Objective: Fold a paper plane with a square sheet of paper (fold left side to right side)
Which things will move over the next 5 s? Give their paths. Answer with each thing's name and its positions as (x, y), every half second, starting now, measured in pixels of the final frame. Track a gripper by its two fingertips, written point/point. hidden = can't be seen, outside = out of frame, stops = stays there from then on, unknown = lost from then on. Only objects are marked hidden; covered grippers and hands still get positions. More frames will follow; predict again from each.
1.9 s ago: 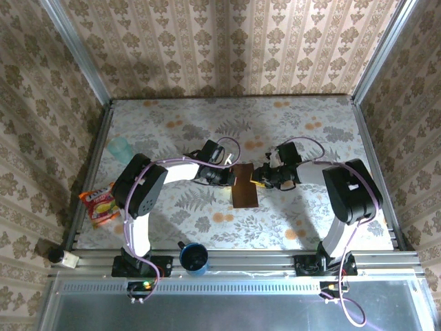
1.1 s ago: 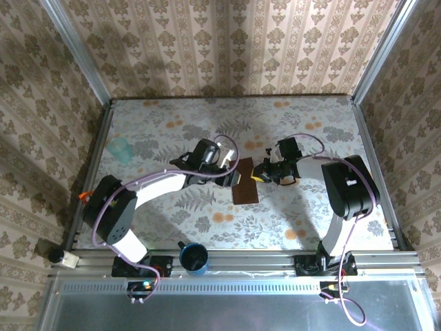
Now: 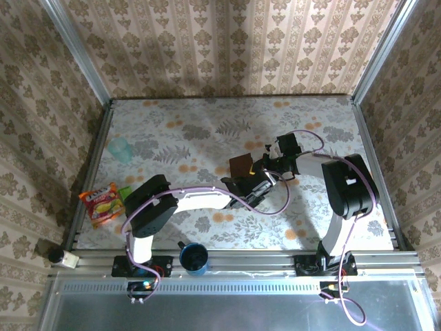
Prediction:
robot's left gripper: (249, 186)/(257, 195) (253, 191)/(253, 191) (249, 190)/(250, 190) (247, 188)/(247, 188) (248, 188)/(248, 188) (245, 188)/(245, 188) (240, 187)/(240, 187) stops
robot's right gripper: (251, 172)/(251, 172) (251, 171)/(252, 172) (257, 157)/(262, 161) (263, 183)/(263, 184) (253, 196)/(253, 196) (254, 197)/(254, 197) (254, 198)/(254, 198) (254, 198)/(255, 198) (254, 198)/(255, 198) (254, 198)/(255, 198) (253, 193)/(253, 193)

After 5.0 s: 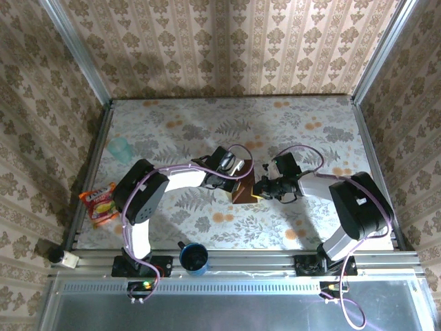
robot's left gripper: (237, 186)/(237, 186) (237, 185)/(237, 185) (237, 185)/(237, 185) (237, 185)/(237, 185) (233, 179)/(237, 181) (238, 188)/(238, 188) (240, 195)/(240, 195) (238, 199)/(239, 199) stops
robot's right gripper: (253, 193)/(253, 193) (245, 185)/(245, 185) (242, 184)/(243, 184) (244, 187)/(245, 187) (244, 187)/(245, 187) (244, 187)/(245, 187) (244, 187)/(245, 187) (244, 187)/(245, 187) (244, 187)/(245, 188) (244, 187)/(245, 188) (241, 189)/(241, 189)

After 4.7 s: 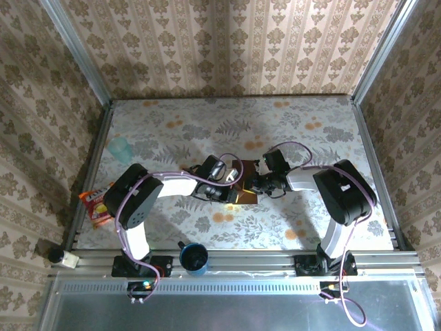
robot's left gripper: (236, 200)/(236, 200) (236, 201)/(236, 201) (236, 200)/(236, 201) (235, 201)/(235, 201) (235, 200)/(236, 200) (236, 200)/(236, 200) (235, 200)/(236, 200) (240, 195)/(240, 195) (243, 194)/(243, 194) (243, 196)/(243, 196) (241, 197)/(241, 197)
robot's right gripper: (244, 188)/(244, 188) (239, 191)/(240, 191) (241, 192)/(241, 192) (244, 189)/(244, 189) (253, 182)/(254, 182) (257, 173)/(257, 173) (247, 184)/(248, 185) stops

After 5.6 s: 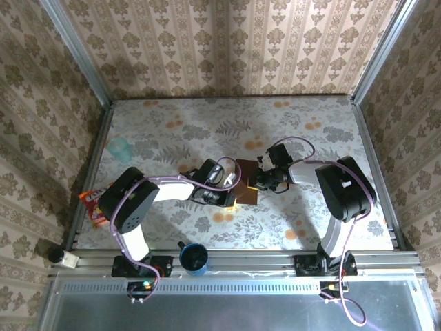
brown paper sheet: (246, 182) (246, 182) (246, 182) (245, 183) (243, 182) (242, 181) (241, 181) (244, 175) (249, 162) (254, 150) (253, 148)
robot's left gripper: (234, 203)/(234, 203) (228, 191)/(236, 192) (233, 182)/(240, 182) (239, 179)/(240, 179) (236, 177)/(236, 177) (235, 177)/(237, 178) (230, 184)/(234, 184) (227, 179)/(235, 180) (217, 160)/(228, 165) (233, 163)/(238, 168) (241, 165)/(243, 167)
robot's right gripper: (250, 185)/(250, 185) (249, 180)/(255, 182) (256, 179)/(271, 184) (255, 178)/(268, 183) (247, 175)/(258, 182) (241, 173)/(249, 179) (240, 177)/(245, 180) (244, 175)/(245, 175) (256, 156)/(257, 156) (257, 150)/(257, 150) (253, 153)/(253, 153)

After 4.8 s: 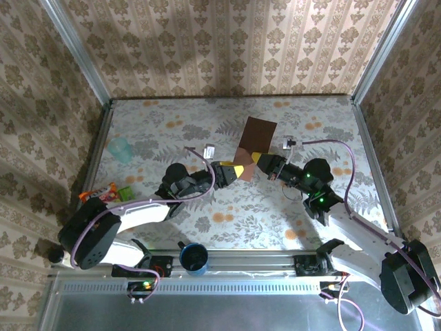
brown paper sheet: (254, 148) (253, 148) (247, 148) (242, 149) hidden (222, 182) (234, 182) stops
robot's left gripper: (239, 165)/(243, 168) (242, 165)/(242, 165) (237, 164)/(237, 164) (222, 166)/(222, 166) (206, 183)/(206, 183) (227, 192)/(227, 192) (238, 191)/(246, 194) (238, 178)/(249, 181) (206, 176)/(217, 176) (202, 180)/(211, 180) (215, 180)/(223, 178)
robot's right gripper: (254, 153)/(254, 153) (253, 153)/(253, 153) (260, 159)/(268, 158) (284, 167)/(307, 170) (295, 167)/(319, 173) (295, 171)/(318, 177) (289, 173)/(311, 180) (280, 174)/(293, 181) (254, 183)/(256, 185) (247, 182)/(248, 182) (247, 183)/(248, 184)

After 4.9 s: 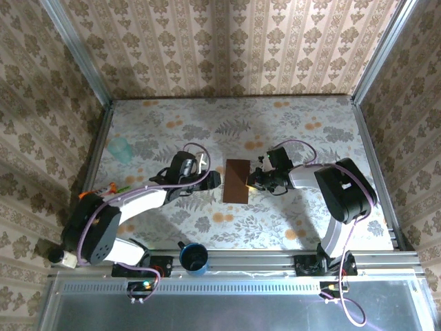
robot's left gripper: (212, 179)/(221, 179) (220, 183)/(228, 181) (223, 186)/(231, 185) (226, 187)/(233, 186) (229, 185)/(232, 184) (231, 186)/(231, 186) (233, 186)/(233, 186) (233, 186)/(233, 186) (233, 186)/(233, 186) (230, 187)/(233, 186) (211, 171)/(217, 168)
robot's right gripper: (247, 183)/(248, 184) (247, 183)/(248, 184) (247, 184)/(248, 184) (247, 184)/(248, 184) (247, 183)/(248, 184) (250, 176)/(254, 177) (243, 204)/(253, 196) (237, 209)/(245, 197) (230, 201)/(236, 193) (233, 196)/(233, 196) (232, 197)/(232, 196)

